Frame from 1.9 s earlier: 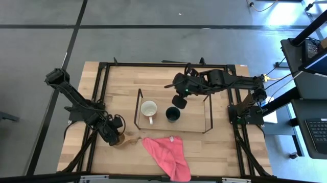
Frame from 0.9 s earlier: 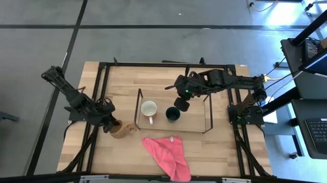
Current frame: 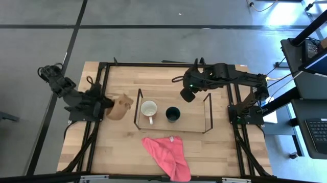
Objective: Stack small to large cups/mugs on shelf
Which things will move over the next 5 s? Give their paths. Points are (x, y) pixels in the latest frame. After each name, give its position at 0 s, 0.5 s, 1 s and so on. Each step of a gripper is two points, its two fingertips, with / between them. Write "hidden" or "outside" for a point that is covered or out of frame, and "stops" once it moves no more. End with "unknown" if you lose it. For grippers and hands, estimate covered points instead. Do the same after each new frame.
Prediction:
tan ceramic mug: (119, 107) (132, 105) (146, 109) (160, 111) (176, 112) (185, 116) (186, 122) (180, 129) (174, 135) (169, 142) (164, 153)
robot's left gripper: (118, 104)/(118, 104) (127, 97)/(127, 98) (146, 102)/(146, 103) (159, 98)/(159, 99) (177, 102)/(177, 103) (187, 106)/(186, 107) (187, 114)/(187, 115) (177, 120)/(177, 121) (168, 124)/(168, 125) (166, 131)/(166, 132) (159, 142)/(160, 143)
robot's right gripper: (190, 85)/(191, 84) (176, 91)/(178, 89) (186, 101)/(187, 99) (205, 121)/(206, 119) (219, 142)/(219, 140) (216, 151)/(216, 148) (215, 150)/(215, 147) (211, 145)/(212, 143) (211, 145)/(212, 142) (208, 146)/(209, 144) (198, 148)/(199, 147)

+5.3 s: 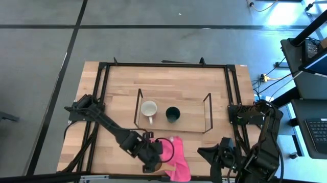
tan ceramic mug: (159, 166) (167, 151) (172, 93) (168, 73) (169, 75) (170, 80) (172, 82) stops
robot's left gripper: (157, 153)/(157, 154) (163, 140)/(163, 142) (166, 85)/(167, 86) (164, 67)/(164, 68) (165, 71)/(165, 72) (167, 75)/(168, 75) (169, 76)/(170, 77) (169, 79)/(170, 80) (171, 75)/(172, 77) (167, 77)/(169, 79) (168, 76)/(170, 78)
robot's right gripper: (198, 151)/(198, 149) (198, 148)/(199, 146) (197, 133)/(198, 132) (188, 112)/(189, 111) (189, 88)/(191, 88) (184, 70)/(186, 70) (190, 61)/(191, 61) (190, 60)/(191, 59) (192, 58)/(193, 58) stops

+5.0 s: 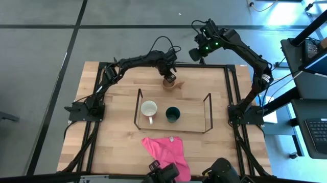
robot's left gripper: (168, 76)/(170, 78) (169, 72)/(171, 74) (157, 60)/(158, 62) (143, 69)/(144, 71) (137, 72)/(138, 73) stops
robot's right gripper: (191, 57)/(192, 57) (192, 57)/(192, 56) (188, 52)/(189, 51) (182, 61)/(183, 60) (177, 75)/(178, 74) (181, 78)/(182, 77) (180, 84)/(181, 83) (175, 90)/(176, 90) (167, 78)/(167, 77) (171, 75)/(172, 75) (168, 79)/(169, 78)

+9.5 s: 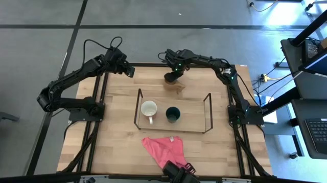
tan ceramic mug: (173, 85) (178, 88) (182, 90) (185, 88) (185, 84) (186, 79) (188, 78) (189, 85) (189, 86) (191, 85) (192, 83)
robot's left gripper: (131, 68)/(133, 69) (130, 67)/(132, 68) (130, 67)/(132, 68) (131, 66)/(133, 67) (131, 66)/(133, 67) (132, 69)/(134, 71) (132, 69)/(134, 70) (132, 69)/(133, 70) (134, 65)/(135, 66) (139, 63)/(141, 65) (153, 67)/(154, 68)
robot's right gripper: (174, 79)/(175, 79) (180, 73)/(181, 73) (188, 78)/(189, 78) (188, 91)/(189, 91) (187, 91)/(188, 91) (192, 78)/(192, 77) (197, 71)/(198, 71) (197, 82)/(198, 82) (195, 80)/(197, 80) (197, 80)/(201, 80) (196, 63)/(201, 63)

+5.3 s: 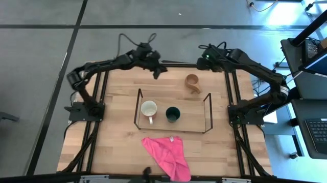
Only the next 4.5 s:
robot's left gripper: (167, 69)/(167, 70) (178, 79)/(179, 80) (182, 79)/(183, 80) stops
robot's right gripper: (206, 66)/(211, 67) (208, 81)/(208, 81) (207, 84)/(207, 84) (204, 88)/(204, 88) (197, 89)/(198, 89) (198, 83)/(198, 83) (202, 89)/(202, 89) (194, 91)/(195, 91) (199, 89)/(199, 88) (199, 75)/(202, 75)

